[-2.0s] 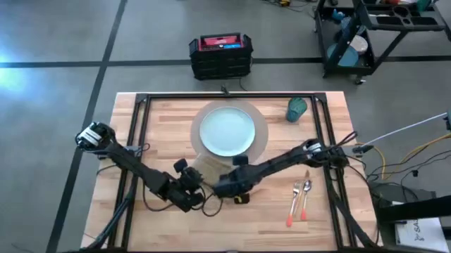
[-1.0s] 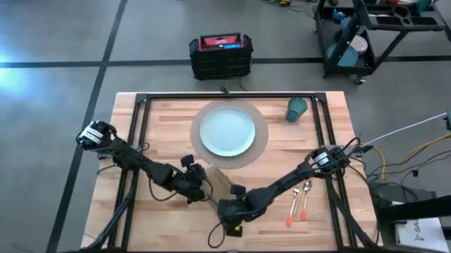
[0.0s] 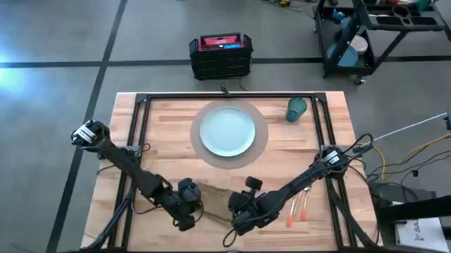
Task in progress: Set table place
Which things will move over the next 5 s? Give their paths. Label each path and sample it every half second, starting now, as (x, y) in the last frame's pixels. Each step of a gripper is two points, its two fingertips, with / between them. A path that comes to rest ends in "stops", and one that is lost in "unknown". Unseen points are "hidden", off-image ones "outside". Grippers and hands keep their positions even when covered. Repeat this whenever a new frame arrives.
tan cloth napkin: (214, 202) (211, 202) (197, 177) (191, 164) (189, 168) (185, 183) stops
left gripper: (193, 188)/(197, 194) (192, 188)/(195, 190) (181, 162)/(184, 166) (186, 157)/(190, 161) (193, 172)/(196, 174) (178, 186)/(182, 190) (170, 177)/(178, 186) (170, 190)/(178, 195) (173, 195)/(180, 197) stops
right gripper: (233, 202)/(235, 203) (232, 204)/(237, 198) (231, 202)/(239, 195) (231, 200)/(239, 192) (231, 198)/(239, 191) (230, 199)/(239, 192) (227, 200)/(235, 193) stops

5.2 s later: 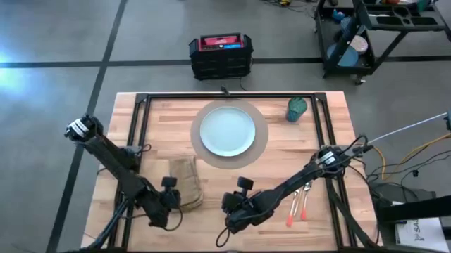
tan cloth napkin: (185, 183) (180, 190) (177, 197) (176, 200) (178, 198) (182, 185) (187, 162) (187, 157) (187, 157) (187, 157) (187, 161)
light blue plate: (227, 131) (227, 131) (227, 131) (227, 131) (227, 131) (227, 131) (227, 131) (227, 131) (227, 131) (227, 131) (231, 143)
round taupe placemat: (229, 134) (229, 134) (229, 134) (229, 134) (229, 134) (229, 134) (229, 134) (229, 134) (229, 134) (229, 134) (234, 145)
left gripper: (174, 194)/(178, 196) (168, 189)/(171, 191) (164, 197)/(167, 199) (167, 193)/(172, 198) (170, 186)/(175, 191) (175, 170)/(177, 172) (181, 147)/(183, 150) (183, 140)/(185, 143) (183, 138)/(185, 142) (183, 138)/(185, 141) (182, 143)/(184, 146)
right gripper: (226, 202)/(235, 196) (226, 201)/(235, 195) (225, 200)/(234, 193) (226, 199)/(234, 192) (231, 197)/(239, 191) (243, 194)/(251, 189) (246, 182)/(255, 177) (244, 165)/(252, 160) (243, 155)/(249, 152) (243, 151)/(246, 149) (245, 163)/(248, 162)

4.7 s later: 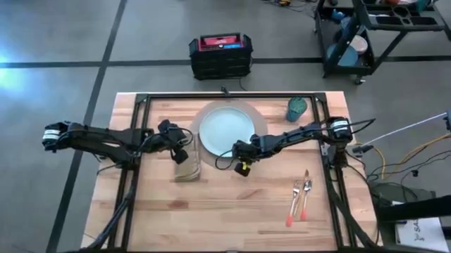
light blue plate: (227, 132) (233, 147) (234, 150) stops
round taupe placemat: (229, 134) (236, 149) (238, 153) stops
left gripper: (183, 138)/(185, 141) (181, 144)/(184, 147) (184, 142)/(186, 146) (186, 140)/(188, 143) (188, 137)/(190, 141) (190, 135)/(192, 139) (191, 140)/(193, 144) (192, 144)/(194, 149) (195, 144)/(197, 148) stops
right gripper: (243, 151)/(246, 150) (246, 167)/(249, 166) (247, 170)/(250, 169) (247, 167)/(252, 165) (247, 164)/(254, 161) (250, 162)/(257, 158) (269, 170)/(278, 168) (287, 179)/(297, 179) (285, 201)/(297, 202) (287, 202)/(297, 202) (291, 201)/(297, 202)

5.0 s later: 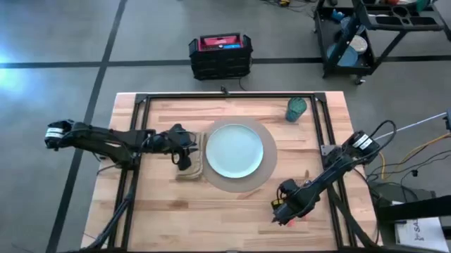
orange-handled fork: (294, 203) (295, 202) (237, 164) (202, 160) (194, 158) stops
left gripper: (197, 145)/(197, 149) (198, 143)/(199, 148) (196, 152)/(196, 157) (184, 141)/(184, 145) (180, 141)/(181, 145) (179, 144)/(180, 148) (179, 148)/(179, 151) (183, 156)/(183, 160) (193, 163)/(193, 166) (199, 162)/(199, 165) (200, 162)/(200, 165)
right gripper: (292, 201)/(297, 202) (293, 201)/(296, 201) (237, 165)/(240, 165) (201, 159)/(204, 159) (192, 158)/(196, 158) (190, 157)/(196, 157) (195, 157)/(203, 156) (233, 164)/(242, 163) (283, 194)/(293, 194) (305, 200)/(314, 200) (304, 199)/(313, 199)

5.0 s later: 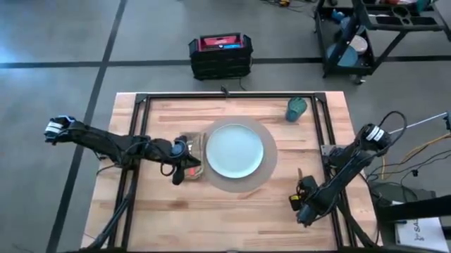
orange-handled spoon: (309, 200) (308, 200) (297, 178) (276, 153) (272, 153) stops
right gripper: (304, 199)/(313, 199) (307, 199)/(309, 199) (295, 178)/(298, 178) (275, 152)/(278, 152) (271, 153)/(274, 153) (268, 152)/(275, 152) (275, 164)/(283, 162) (288, 187)/(295, 182) (294, 197)/(300, 192) (296, 197)/(300, 194) (297, 198)/(299, 196)

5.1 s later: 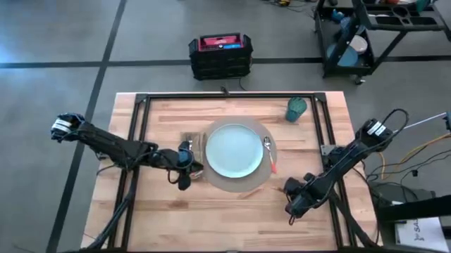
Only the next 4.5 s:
gold table knife: (298, 197) (288, 191) (281, 178) (273, 165) (267, 155) (265, 155) stops
right gripper: (297, 198)/(299, 196) (288, 194)/(291, 193) (280, 179)/(283, 179) (272, 165)/(276, 164) (265, 151)/(270, 151) (266, 141)/(272, 141) (266, 149)/(273, 149) (268, 155)/(272, 155) (267, 157)/(270, 157) (266, 159)/(269, 159)

